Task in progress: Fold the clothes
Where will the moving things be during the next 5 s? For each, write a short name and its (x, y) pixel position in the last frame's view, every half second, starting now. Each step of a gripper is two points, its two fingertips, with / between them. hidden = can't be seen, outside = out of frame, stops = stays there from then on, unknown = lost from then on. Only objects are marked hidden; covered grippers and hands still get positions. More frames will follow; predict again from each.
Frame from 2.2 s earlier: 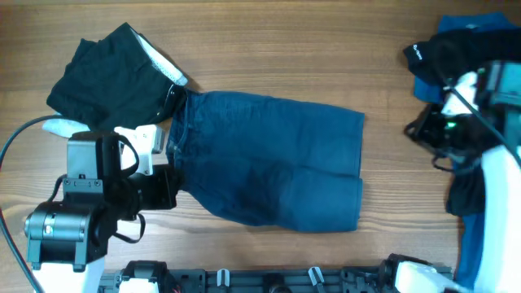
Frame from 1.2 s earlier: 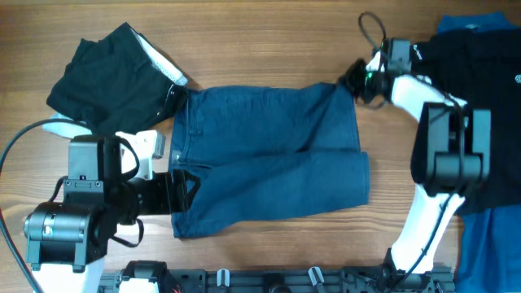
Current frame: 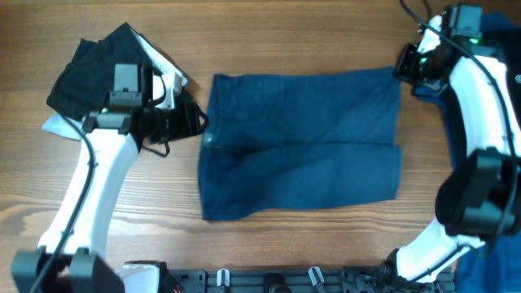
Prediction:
blue shorts: (300, 141) (304, 140) (304, 140) (303, 132) (305, 111) (313, 118) (323, 132) (316, 130) (309, 130) (297, 128) (276, 126)
robot's left gripper: (185, 127)/(208, 121) (224, 92)/(236, 89) (227, 78)/(231, 77) (233, 76)/(233, 76) (224, 54)/(224, 54) (216, 72)/(216, 72) (193, 82)/(193, 82) (215, 23)/(238, 21) (214, 74)/(217, 74) (245, 118)/(245, 118) (209, 111)/(209, 111)
robot's right gripper: (395, 72)/(395, 72) (396, 76)/(397, 76) (396, 77)/(396, 77) (396, 77)/(396, 77) (445, 57)/(445, 57) (468, 59)/(468, 59) (494, 62)/(494, 62) (403, 18)/(417, 28) (398, 83)/(400, 85) (381, 102)/(383, 103) (352, 114)/(353, 114)

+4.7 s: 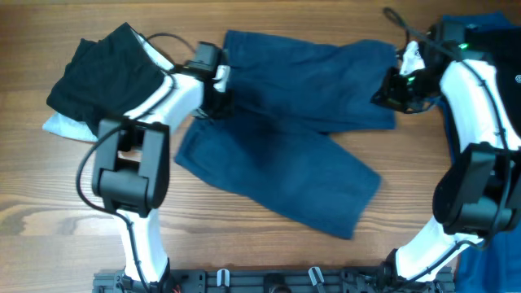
blue shorts: (288, 127) (269, 126) (267, 126) (267, 125) (268, 124) (269, 124) (275, 122) (280, 121) stops
robot's left gripper: (227, 114)/(227, 114) (208, 112)/(210, 111) (204, 113)/(217, 111) (202, 116)/(216, 114) (199, 118)/(219, 115) (181, 99)/(210, 95) (158, 156)/(192, 147) (169, 185)/(200, 174) (185, 182)/(187, 181) stops
robot's right gripper: (372, 101)/(375, 102) (365, 118)/(365, 118) (378, 129)/(385, 133) (332, 171)/(337, 174) (366, 124)/(375, 130) (346, 167)/(347, 168) (362, 147)/(362, 147) (363, 154)/(373, 163) (354, 185)/(367, 197) (342, 201)/(350, 212) (341, 196)/(352, 212)

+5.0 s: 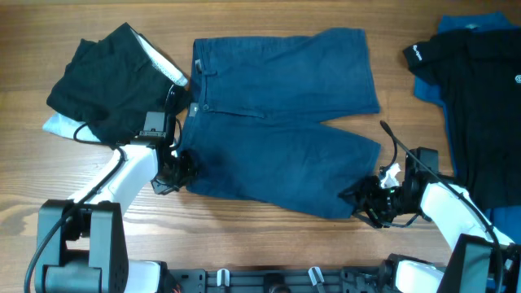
blue shorts: (281, 120) (281, 120) (281, 120) (281, 120) (281, 120) (281, 120) (273, 128) (280, 140) (283, 151) (281, 157) (281, 157)
robot's left gripper: (187, 182)/(188, 182) (187, 182)/(188, 182) (187, 182)/(188, 182) (187, 183)/(189, 182) (187, 183)/(189, 182) (188, 183)/(189, 183) (187, 187)/(187, 187) (191, 173)/(191, 173) (214, 205)/(214, 205) (190, 193)/(190, 193) (192, 184)/(192, 184)
robot's right gripper: (341, 196)/(352, 212) (339, 196)/(352, 214) (349, 206)/(356, 214) (341, 205)/(353, 218) (335, 205)/(340, 212) (355, 203)/(355, 204) (373, 164)/(373, 164) (406, 109)/(407, 109) (417, 134)/(419, 136) (348, 181)/(348, 181) (347, 193)/(347, 193)

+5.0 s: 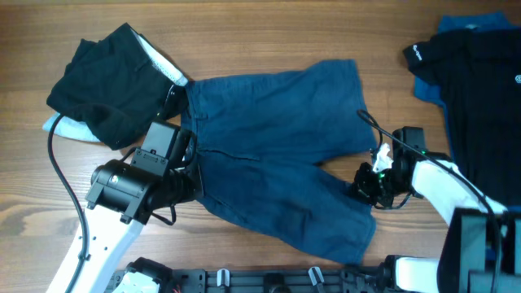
blue shorts: (281, 157) (287, 124) (289, 121) (288, 120) (288, 120) (289, 120) (290, 134) (292, 148) (291, 154) (290, 134) (290, 116)
robot's left gripper: (192, 184)/(192, 184) (204, 146)/(204, 146) (209, 143)/(209, 143) (208, 143)/(209, 143) (208, 143)/(209, 143) (208, 143)/(209, 143) (208, 147)/(208, 147) (220, 211)/(220, 211) (214, 190)/(215, 190) (218, 167)/(221, 167) (209, 121)/(210, 121)
robot's right gripper: (347, 193)/(347, 193) (334, 129)/(334, 129) (361, 143)/(372, 153) (350, 185)/(360, 196) (352, 191)/(364, 204) (363, 196)/(372, 205) (380, 188)/(380, 188) (429, 98)/(430, 99) (373, 161)/(376, 164) (329, 167)/(329, 167) (335, 87)/(338, 91)

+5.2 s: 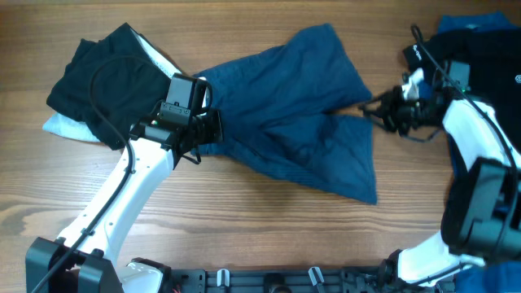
blue shorts: (291, 113) (291, 113) (291, 113) (290, 116) (288, 131) (287, 144) stops
robot's left gripper: (212, 125)/(212, 125) (212, 128)/(212, 128) (212, 129)/(213, 129) (212, 131)/(212, 131) (221, 149)/(221, 149) (227, 205)/(227, 205) (223, 191)/(224, 191) (223, 189)/(225, 189) (222, 205)/(222, 205) (226, 195)/(227, 195) (226, 194)/(226, 194)
robot's right gripper: (359, 108)/(363, 114) (357, 176)/(365, 183) (351, 188)/(364, 207) (357, 187)/(365, 200) (393, 146)/(394, 146) (427, 101)/(427, 101) (368, 187)/(379, 196) (352, 192)/(359, 201) (420, 117)/(420, 118) (364, 175)/(384, 192) (363, 180)/(363, 180)

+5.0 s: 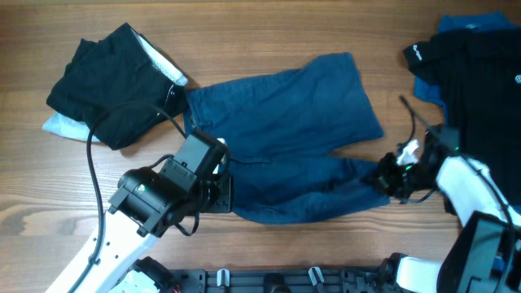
blue shorts: (287, 142) (291, 128) (292, 121) (290, 112) (297, 114) (314, 119) (325, 123) (324, 123) (322, 123) (315, 123) (314, 123)
robot's left gripper: (226, 194)/(226, 194) (226, 195)/(230, 195) (197, 125)/(197, 125) (172, 115)/(207, 102) (182, 152)/(217, 138) (185, 148)/(219, 134) (252, 107)/(252, 107) (248, 118)/(248, 118) (245, 124)/(251, 122) (208, 125)/(232, 110) (212, 117)/(235, 106)
robot's right gripper: (363, 180)/(363, 180) (400, 118)/(400, 118) (352, 63)/(352, 63) (338, 69)/(349, 79) (358, 94)/(373, 99) (387, 129)/(393, 134) (394, 99)/(394, 99) (288, 113)/(288, 113) (341, 73)/(341, 74) (347, 110)/(349, 112) (352, 152)/(353, 152)

